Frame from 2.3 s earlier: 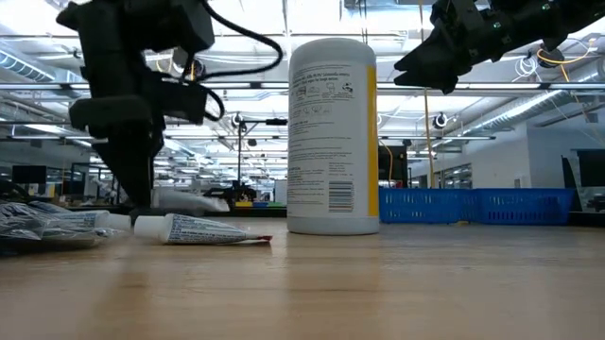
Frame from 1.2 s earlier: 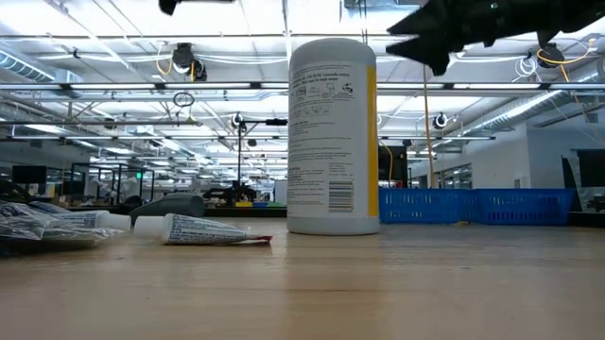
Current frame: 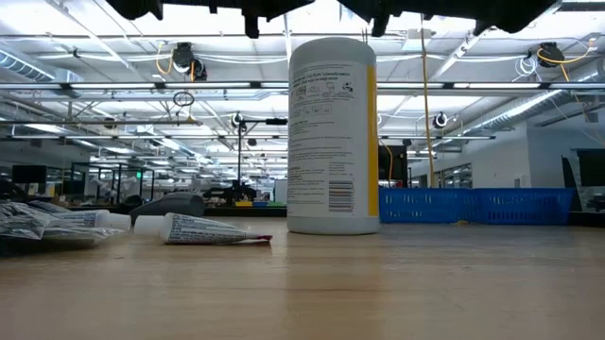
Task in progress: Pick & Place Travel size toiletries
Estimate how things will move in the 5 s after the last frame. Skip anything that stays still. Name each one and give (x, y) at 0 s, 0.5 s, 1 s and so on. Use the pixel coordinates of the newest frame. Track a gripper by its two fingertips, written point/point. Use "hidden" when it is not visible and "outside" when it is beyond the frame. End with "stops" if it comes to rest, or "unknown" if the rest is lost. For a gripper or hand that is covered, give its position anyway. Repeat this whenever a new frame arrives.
white toothpaste tube: hidden hidden hidden hidden (337, 36) hidden (386, 135) (390, 138) (395, 143) (397, 154) (398, 172)
robot's left gripper: outside outside outside (312, 2)/outside (278, 23)/(281, 18) (262, 38)/(264, 33) (254, 52)/(256, 46) stops
robot's right gripper: outside outside outside outside (321, 36)/(322, 37) (350, 102)/(351, 103) (379, 136)/(380, 137) (389, 149)/(391, 149) (393, 150)/(395, 150) (392, 150)/(399, 151) (391, 150)/(400, 151)

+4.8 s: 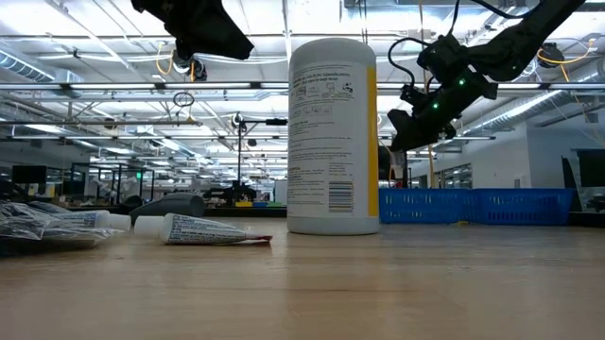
white toothpaste tube: (396, 164) (400, 182) hidden hidden hidden hidden hidden hidden hidden hidden hidden
white toothpaste tube with red end: (197, 230) (197, 230) (197, 230) (197, 230) (197, 229) (204, 229) (225, 230) (223, 230) (222, 230) (219, 194) hidden
robot's left gripper: (252, 55)/(254, 50) (251, 56)/(253, 51) (244, 66)/(246, 60) (232, 80)/(233, 73) (204, 155)/(198, 146) (181, 218)/(169, 219) (180, 221)/(165, 220) (190, 239)/(176, 246) (186, 253)/(178, 257) (179, 226)/(173, 226) (228, 70)/(225, 63)
robot's right gripper: (392, 150)/(399, 151) (391, 150)/(400, 151) (387, 149)/(397, 150) (369, 138)/(377, 141) (360, 100)/(366, 105) (364, 51)/(368, 59) stops

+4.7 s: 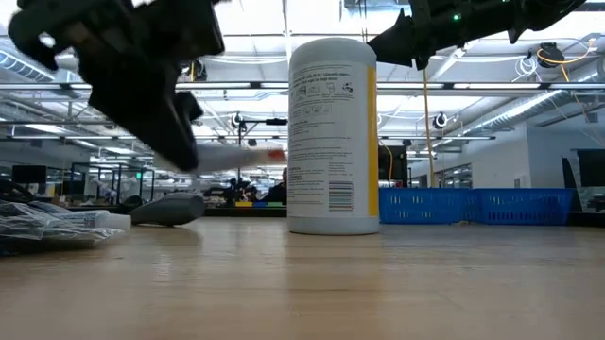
white toothpaste tube with red end: (218, 158) hidden hidden hidden (314, 3) (320, 6) (324, 9) (326, 10) (333, 11) hidden (377, 122)
robot's left gripper: (201, 166)/(197, 164) (245, 0)/outside outside outside outside (325, 6)/(328, 0) (329, 11)/(331, 5) (326, 16)/(331, 8) (305, 27)/(314, 15) (274, 47)/(280, 35) (260, 70)/(265, 59)
robot's right gripper: (364, 49)/(368, 56) (363, 44)/(366, 53) outside outside outside outside outside outside outside (341, 67)/(343, 71) (369, 118)/(373, 119)

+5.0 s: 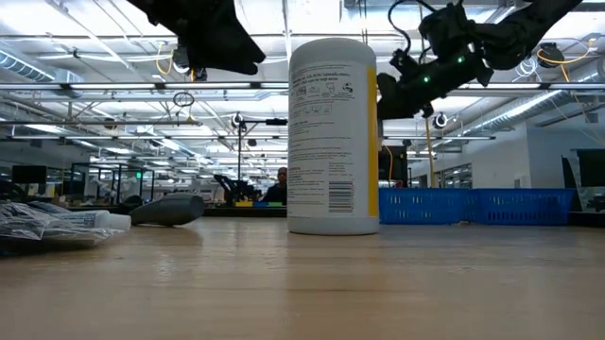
white toothpaste tube with red end: (377, 122) (386, 150) (391, 166) (391, 171) hidden hidden hidden hidden hidden hidden hidden
white toothpaste tube: (83, 221) (83, 221) (83, 221) (83, 221) (83, 221) (83, 221) (83, 221) (83, 221) (84, 220) (103, 190) (149, 119)
robot's left gripper: (260, 70)/(265, 59) (251, 83)/(256, 73) (239, 98)/(245, 88) (223, 111)/(231, 105) (223, 111)/(231, 105) (177, 142)/(183, 136) (125, 173)/(122, 172) (99, 204)/(90, 209) (97, 225)/(85, 236) (96, 227)/(95, 227) (156, 133)/(156, 133)
robot's right gripper: (369, 118)/(373, 119) (383, 143)/(388, 143) (384, 166)/(389, 166) (384, 167)/(389, 166) (380, 167)/(392, 166) (379, 167)/(392, 166) (373, 162)/(386, 161) (367, 134)/(380, 135) (360, 91)/(370, 96) (354, 79)/(363, 85) (352, 75)/(361, 82)

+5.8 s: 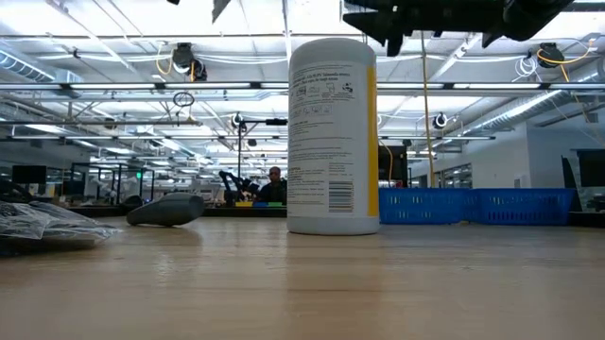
white toothpaste tube: (221, 4) (274, 3) (316, 9) (334, 18) (336, 19) (336, 21) (337, 25) hidden hidden (389, 155) (395, 173)
robot's left gripper: outside outside outside (342, 9)/(343, 7) (342, 10)/(343, 7) (342, 10)/(343, 8) (332, 22)/(339, 10) (301, 35)/(311, 21) (277, 79)/(286, 68) (249, 104)/(259, 95) (210, 126)/(221, 122)
robot's right gripper: outside/(344, 16) outside outside outside outside outside (335, 0)/(335, 5) (338, 43)/(339, 46) (361, 103)/(364, 104) (378, 144)/(381, 144) (383, 165)/(386, 164)

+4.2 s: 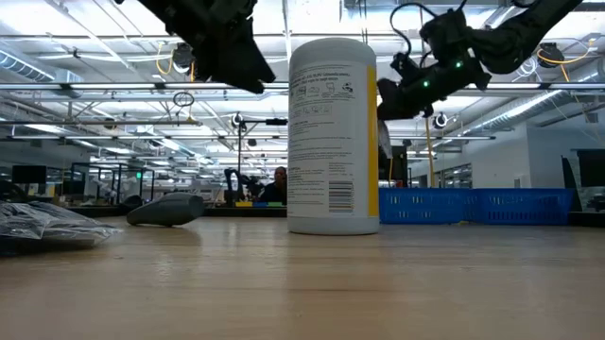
white toothpaste tube: (382, 135) (394, 168) (396, 176) hidden hidden hidden hidden hidden hidden hidden hidden
dark gray deodorant stick: (166, 210) (166, 210) (166, 210) (166, 210) (166, 210) (166, 210) (167, 210) (168, 210) (166, 210) (178, 157) (200, 91)
robot's left gripper: (265, 91)/(275, 80) (233, 115)/(243, 108) (205, 127)/(216, 123) (190, 134)/(201, 131) (180, 140)/(191, 141) (172, 164)/(173, 163) (172, 184)/(159, 186) (173, 209)/(156, 213) (172, 229)/(158, 233) (184, 191)/(178, 194) (215, 95)/(218, 90)
robot's right gripper: (371, 120)/(373, 120) (382, 156)/(384, 155) (383, 165)/(387, 164) (381, 168)/(389, 166) (373, 165)/(381, 164) (366, 142)/(374, 143) (362, 129)/(370, 131) (362, 129)/(369, 131) (359, 128)/(365, 129) (356, 122)/(364, 124) (354, 115)/(361, 118)

